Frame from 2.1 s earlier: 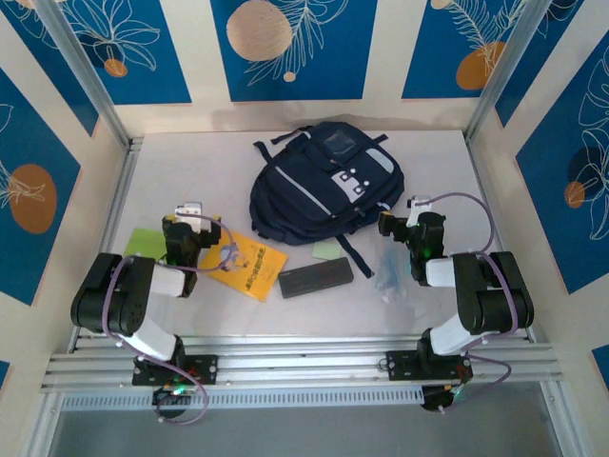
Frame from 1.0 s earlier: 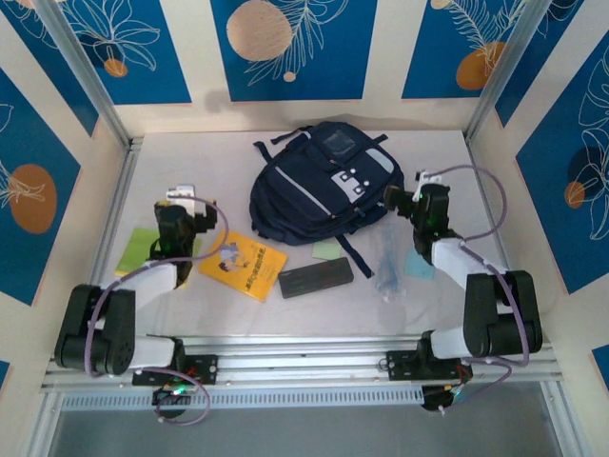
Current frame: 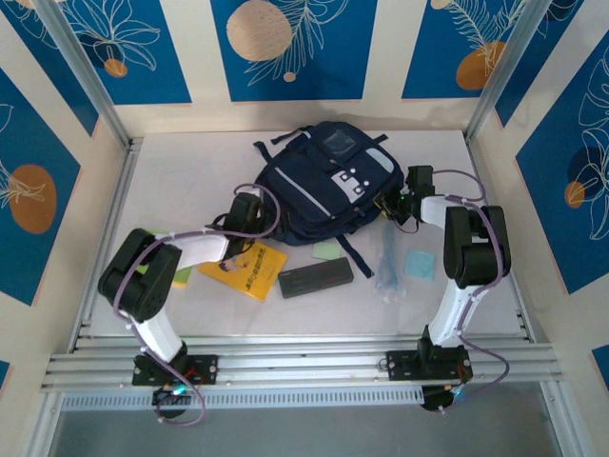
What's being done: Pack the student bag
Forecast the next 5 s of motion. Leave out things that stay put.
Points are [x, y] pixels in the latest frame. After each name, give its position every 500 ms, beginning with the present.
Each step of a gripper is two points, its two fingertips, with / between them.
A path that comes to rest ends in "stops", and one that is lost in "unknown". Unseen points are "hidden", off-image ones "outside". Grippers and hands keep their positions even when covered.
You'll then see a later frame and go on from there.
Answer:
navy backpack: [325, 185] [317, 178] [308, 172] [302, 169] [301, 169] [305, 169] [312, 169] [320, 170] [328, 174] stops
robot's left gripper: [255, 222]/[284, 218] [262, 185]/[291, 187] [284, 190]/[310, 197] [314, 226]/[330, 228] [314, 207]/[327, 210] [308, 221]/[309, 221] [283, 221]/[284, 221] [314, 217]/[315, 217] [338, 218]/[339, 218] [315, 226]/[316, 226] [291, 220]/[292, 220]
robot's right gripper: [376, 202]/[380, 206] [373, 191]/[373, 192] [350, 188]/[350, 189] [343, 189]/[343, 190] [338, 193]/[338, 194] [348, 193]/[348, 194] [363, 187]/[363, 188] [370, 164]/[379, 185] [341, 193]/[351, 220] [337, 207]/[337, 208] [350, 196]/[351, 197]

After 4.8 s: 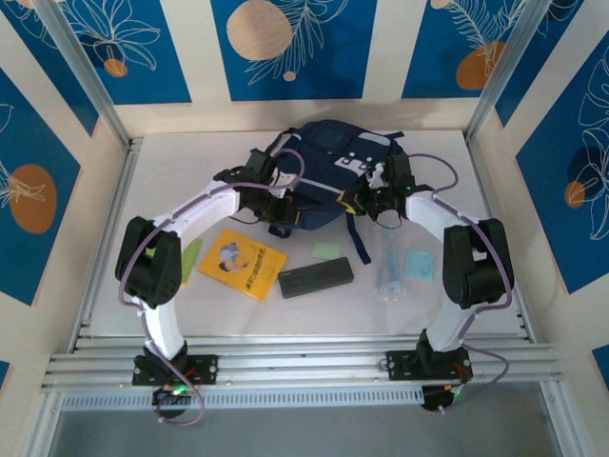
robot's left gripper: [294, 219]/[294, 219] [312, 232]/[313, 232] [367, 216]/[367, 216] [367, 224]/[368, 224] [342, 228]/[343, 228] [284, 216]/[285, 216] [269, 197]/[270, 197] [268, 185]/[274, 184] [239, 206]/[260, 198] [213, 273]/[235, 261] [213, 295]/[232, 278]
robot's right gripper: [342, 202]/[343, 203] [359, 189]/[360, 191] [382, 194]/[397, 220] [358, 199]/[366, 227] [363, 211]/[364, 214] [363, 214]/[365, 218] [361, 210]/[363, 213] [354, 204]/[370, 224] [330, 205]/[353, 216] [266, 229]/[287, 229] [255, 246]/[275, 240]

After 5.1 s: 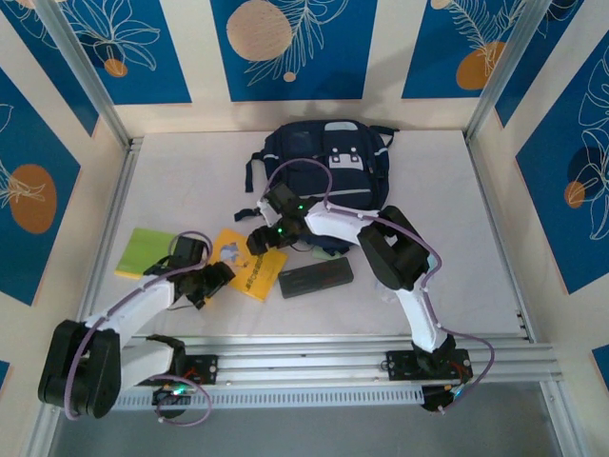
yellow book: [243, 265] [241, 266] [243, 262] [258, 241] [268, 227] [270, 224] [271, 221] [272, 218] [279, 218] [279, 215] [283, 213]
robot's left gripper: [214, 295]/[231, 279] [215, 294]/[229, 283] [214, 294]/[231, 281] [215, 292]/[238, 272] [215, 294]/[237, 275] [220, 285]/[242, 265] [254, 206]/[268, 187] [249, 233]/[265, 214] [261, 237]/[276, 218] [265, 231]/[278, 212] [270, 219]/[270, 218]
robot's right gripper: [253, 250]/[271, 244] [251, 253]/[262, 250] [256, 251]/[256, 251] [273, 221]/[273, 221] [284, 211]/[285, 211] [288, 207]/[288, 207] [289, 206]/[289, 207] [291, 204]/[291, 204] [294, 205]/[294, 205] [297, 202]/[297, 203] [300, 198]/[304, 211]

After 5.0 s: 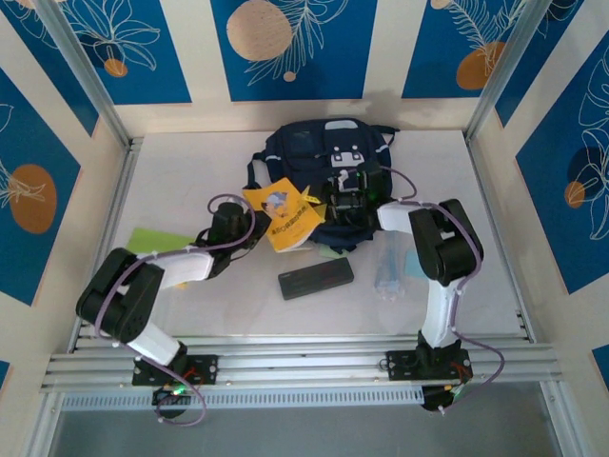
navy backpack: [329, 182] [329, 182] [329, 182] [329, 182] [329, 182] [329, 181] [329, 181] [329, 169] [332, 181] stops
yellow book: [284, 213] [254, 169] [251, 168] [298, 160] [402, 168] [422, 181] [443, 194] [430, 210] [429, 209] [406, 200] [363, 194]
robot's left gripper: [269, 219]/[270, 218] [244, 173]/[245, 171] [244, 173]/[245, 170] [264, 184]/[276, 172] [323, 174]/[342, 182] [329, 200]/[346, 217] [339, 207]/[339, 208] [337, 162]/[337, 163] [343, 165]/[343, 165] [344, 162]/[345, 162] [349, 156]/[349, 156]
robot's right gripper: [300, 197]/[305, 211] [280, 200]/[297, 221] [259, 195]/[265, 213] [308, 184]/[308, 185] [401, 191]/[402, 194] [423, 209]/[423, 211] [435, 213]/[436, 215] [422, 228]/[423, 231] [419, 230]/[421, 232] [413, 217]/[415, 219] [346, 207]/[347, 209]

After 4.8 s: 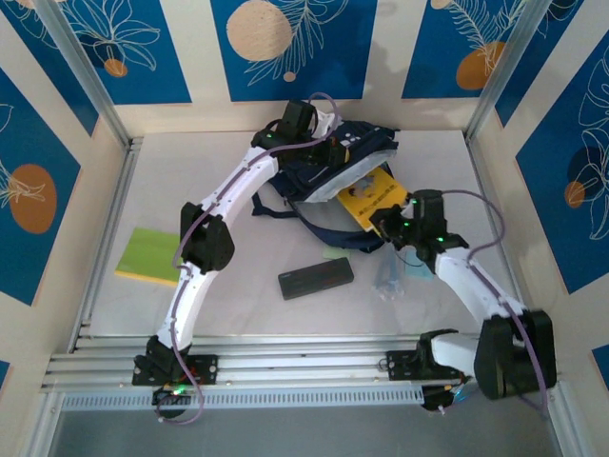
yellow book: [371, 198] [350, 189] [338, 183] hidden hidden hidden hidden hidden hidden hidden hidden
green notebook: [159, 257] [159, 257] [159, 257] [159, 257] [159, 257] [159, 257] [190, 236] [209, 238] [221, 246] stops
robot's left gripper: [347, 156]/[348, 156] [349, 162]/[349, 162] [348, 166]/[348, 166] [324, 188]/[340, 185] [199, 227]/[227, 211] [139, 266]/[161, 239] [180, 245]/[194, 234] [212, 247]/[229, 240] [194, 253]/[218, 243] [198, 267]/[219, 255] [199, 268]/[215, 256]
robot's right gripper: [371, 218]/[372, 220] [330, 191]/[331, 193] [347, 192]/[362, 209] [351, 196]/[373, 205] [290, 190]/[313, 192] [279, 199]/[302, 201] [272, 209]/[293, 211] [254, 204]/[270, 203] [240, 229]/[252, 226] [244, 240]/[255, 236] [240, 246]/[248, 244]

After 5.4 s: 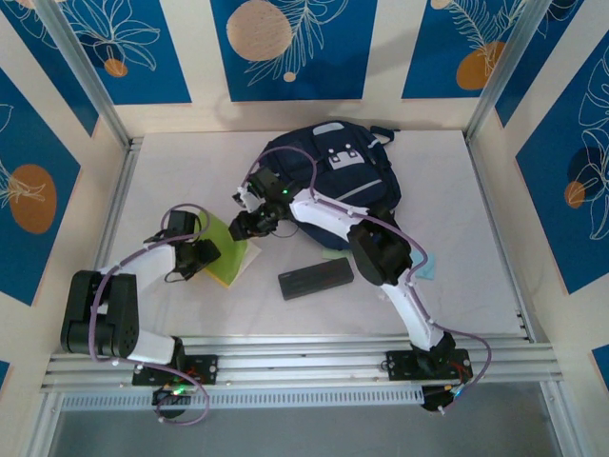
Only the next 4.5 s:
green notebook: [218, 247] [218, 247] [220, 244] [240, 223] [261, 202] [269, 199] [252, 187] [246, 176] [279, 170] [378, 155]
robot's left gripper: [199, 268]/[215, 256] [199, 268]/[215, 256] [199, 262]/[223, 245] [219, 236]/[236, 215] [246, 220]/[258, 203] [259, 203]/[261, 200] [241, 177]/[242, 176] [233, 187]/[234, 185] [242, 205]/[255, 189] [302, 193]/[322, 198]
robot's right gripper: [232, 240]/[241, 238] [226, 238]/[234, 238] [241, 234]/[242, 234] [270, 198]/[270, 198] [286, 195]/[287, 195] [295, 193]/[298, 199] [275, 190]/[290, 210] [251, 199]/[258, 216] [290, 184]/[290, 184] [383, 172]/[384, 172]

